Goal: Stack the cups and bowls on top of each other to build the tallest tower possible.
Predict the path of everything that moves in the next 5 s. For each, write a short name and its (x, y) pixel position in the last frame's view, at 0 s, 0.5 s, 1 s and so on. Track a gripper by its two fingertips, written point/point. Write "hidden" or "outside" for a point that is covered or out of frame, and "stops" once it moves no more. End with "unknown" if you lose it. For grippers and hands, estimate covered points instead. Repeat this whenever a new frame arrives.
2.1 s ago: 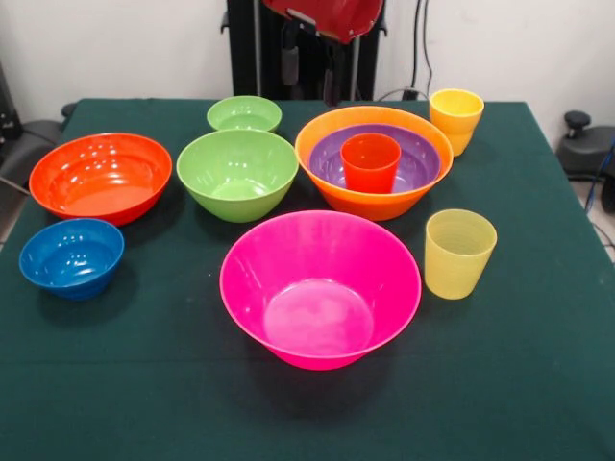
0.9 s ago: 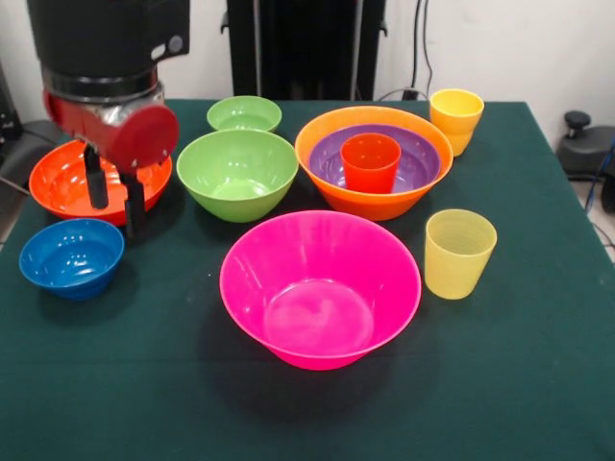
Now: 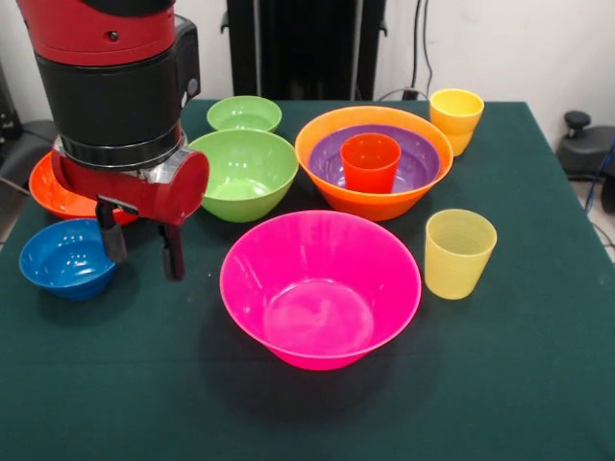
gripper: (169, 281)/(127, 267) (118, 280)/(78, 264) (120, 271)/(85, 256) (162, 273)/(128, 261) (174, 278)/(139, 267) (175, 276)/(138, 266) (175, 272)/(138, 261) (165, 255)/(129, 244) (153, 252)/(117, 239) (140, 253)/(104, 240) (142, 256)/(105, 244)

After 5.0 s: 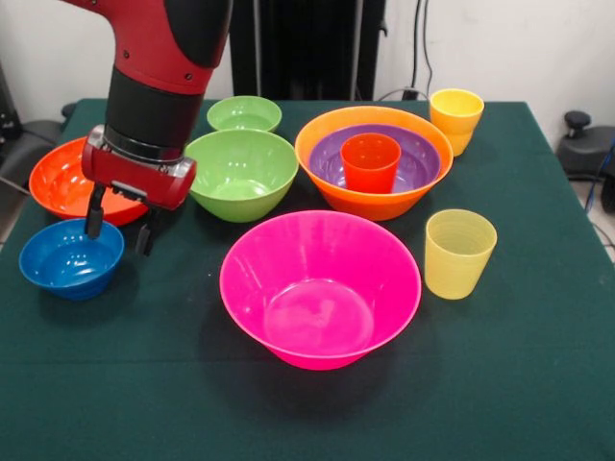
small blue bowl: (72, 258) (72, 258) (73, 259) (87, 260) (78, 248) (96, 209) (150, 134) (226, 85) (296, 96) (351, 126) (355, 156)
gripper: (141, 256)/(105, 243) (151, 258)/(115, 246) (156, 271)/(122, 259) (154, 274)/(121, 264) (122, 261)/(122, 261) (133, 235)/(133, 235) (189, 149)/(189, 149) (276, 98)/(276, 98) (351, 113)/(351, 113) (398, 151)/(398, 151) (397, 182)/(397, 182)

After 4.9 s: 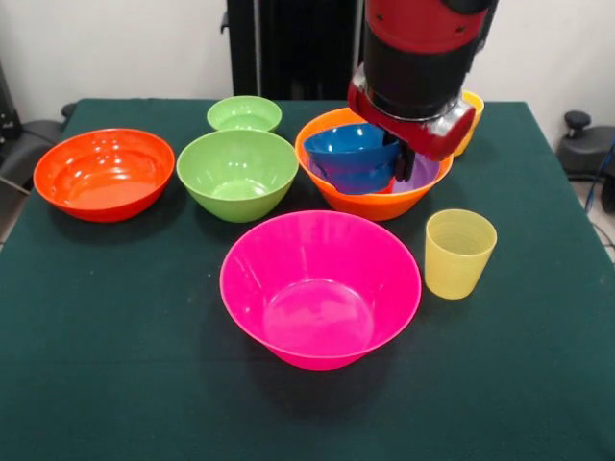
small blue bowl: (355, 158) (356, 149) (375, 138) (398, 130) (394, 114) (377, 110) (368, 125) (367, 128) (365, 132) (363, 135) (363, 137)
gripper: (397, 180)/(397, 180) (394, 172)/(394, 172) (411, 163)/(411, 163) (438, 157)/(438, 157) (428, 137)/(428, 137) (407, 139)/(407, 139) (398, 153)/(398, 153) (398, 154)/(398, 154) (395, 158)/(395, 158) (392, 162)/(392, 162) (391, 163)/(391, 163)

